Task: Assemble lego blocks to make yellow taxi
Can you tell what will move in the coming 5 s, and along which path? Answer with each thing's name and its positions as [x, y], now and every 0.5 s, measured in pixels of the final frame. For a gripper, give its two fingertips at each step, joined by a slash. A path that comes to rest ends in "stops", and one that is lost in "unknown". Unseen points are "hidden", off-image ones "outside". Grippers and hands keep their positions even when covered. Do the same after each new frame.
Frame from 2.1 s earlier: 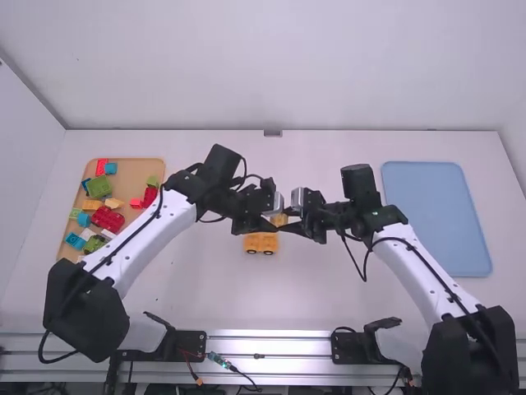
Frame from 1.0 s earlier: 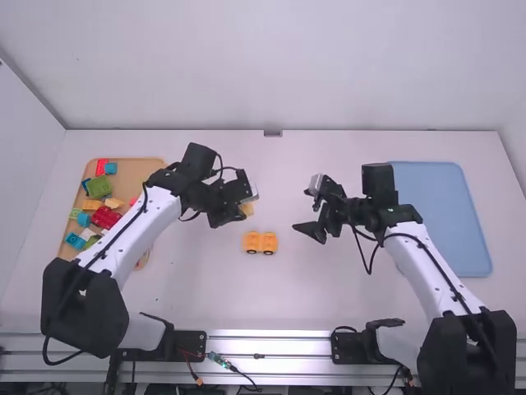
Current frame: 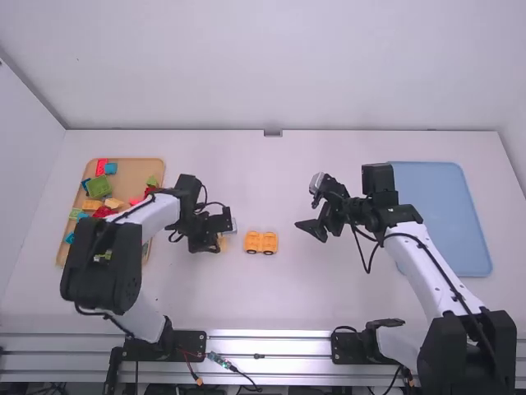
robot's left gripper: [218, 242]/[218, 249] [222, 234]/[223, 243] [222, 229]/[224, 258] [225, 218]/[225, 247] [219, 197]/[221, 229] [228, 201]/[227, 235] [231, 214]/[231, 247] [231, 219]/[233, 252] [226, 222]/[229, 255] [225, 223]/[228, 256] [226, 226]/[229, 258]
robot's right gripper: [296, 224]/[309, 192] [298, 224]/[311, 193] [298, 225]/[311, 193] [298, 225]/[311, 193] [303, 216]/[319, 185] [296, 229]/[304, 193] [276, 246]/[281, 212] [265, 255]/[265, 222] [258, 254]/[261, 222] [256, 255]/[261, 226] [258, 251]/[262, 230]

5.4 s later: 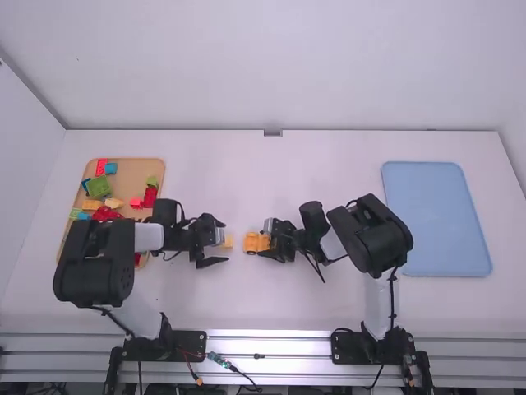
light yellow square brick: [225, 242] [225, 242] [225, 242] [225, 242] [225, 242] [225, 241] [225, 241] [226, 240] [232, 239] [242, 238] [251, 242]
robot's left gripper: [226, 227]/[228, 259] [226, 222]/[229, 253] [227, 221]/[230, 252] [227, 231]/[229, 254] [228, 227]/[230, 250] [229, 235]/[231, 252] [229, 233]/[230, 246] [229, 237]/[230, 245] [231, 231]/[231, 239] [238, 228]/[239, 236] [256, 238]/[256, 247]

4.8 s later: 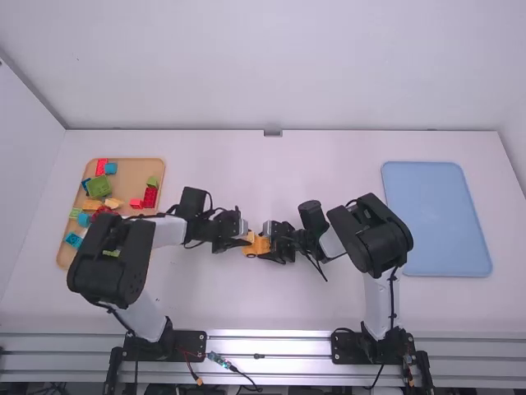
robot's left gripper: [251, 234]/[251, 242] [255, 238]/[255, 247] [255, 237]/[255, 245] [254, 240]/[254, 249] [254, 240]/[254, 250] [254, 228]/[256, 258] [252, 229]/[253, 251] [252, 240]/[252, 240] [252, 241]/[252, 241] stops

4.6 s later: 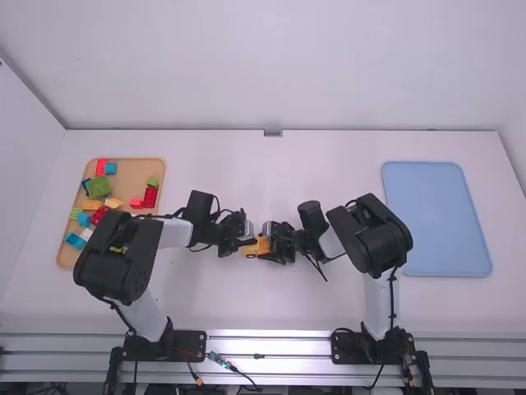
robot's left gripper: [257, 243]/[257, 243] [256, 242]/[256, 242] [256, 241]/[256, 241] [245, 201]/[246, 210] [228, 163]/[238, 194] [144, 150]/[176, 157] [110, 161]/[146, 158] [97, 186]/[127, 167] [97, 203]/[119, 179] [106, 202]/[124, 179] [109, 207]/[127, 184]
robot's right gripper: [258, 255]/[259, 236] [258, 255]/[259, 236] [259, 254]/[260, 235] [259, 254]/[260, 234] [260, 258]/[263, 228] [273, 250]/[281, 221] [277, 237]/[288, 206] stops

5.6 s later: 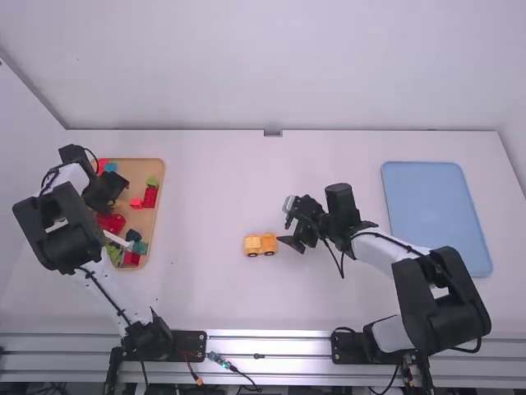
light yellow sloped brick: [114, 203] hidden hidden hidden hidden hidden hidden hidden hidden [122, 197] [119, 193]
robot's left gripper: [113, 208]/[127, 188] [114, 209]/[126, 191] [116, 208]/[126, 195] [119, 206]/[128, 193] [116, 206]/[126, 192] [116, 206]/[125, 194] [119, 206]/[124, 198] [121, 204]/[123, 202] [120, 202]/[123, 198] [125, 198]/[128, 194] [118, 175]/[122, 171]
robot's right gripper: [278, 237]/[289, 207] [278, 238]/[289, 207] [278, 238]/[289, 208] [278, 238]/[289, 208] [278, 239]/[289, 208] [278, 239]/[289, 208] [278, 239]/[289, 208] [278, 239]/[289, 208] [278, 239]/[289, 208] [278, 237]/[289, 207] [278, 223]/[293, 196]

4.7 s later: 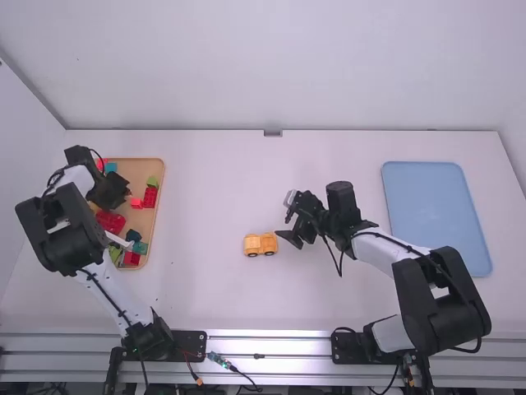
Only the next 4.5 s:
light yellow sloped brick: [122, 197] hidden hidden [235, 211] hidden hidden hidden hidden hidden hidden
robot's left gripper: [126, 198]/[129, 194] [142, 169]/[146, 166] [210, 197]/[214, 200] [232, 209]/[235, 214] [244, 210]/[246, 215] [253, 209]/[255, 215] [256, 211]/[258, 216] [257, 210]/[259, 216] [257, 210]/[260, 216] [261, 213]/[263, 219]
robot's right gripper: [276, 231]/[289, 202] [277, 220]/[294, 194] [268, 205]/[285, 189] [261, 214]/[275, 205] [257, 218]/[268, 211] stops

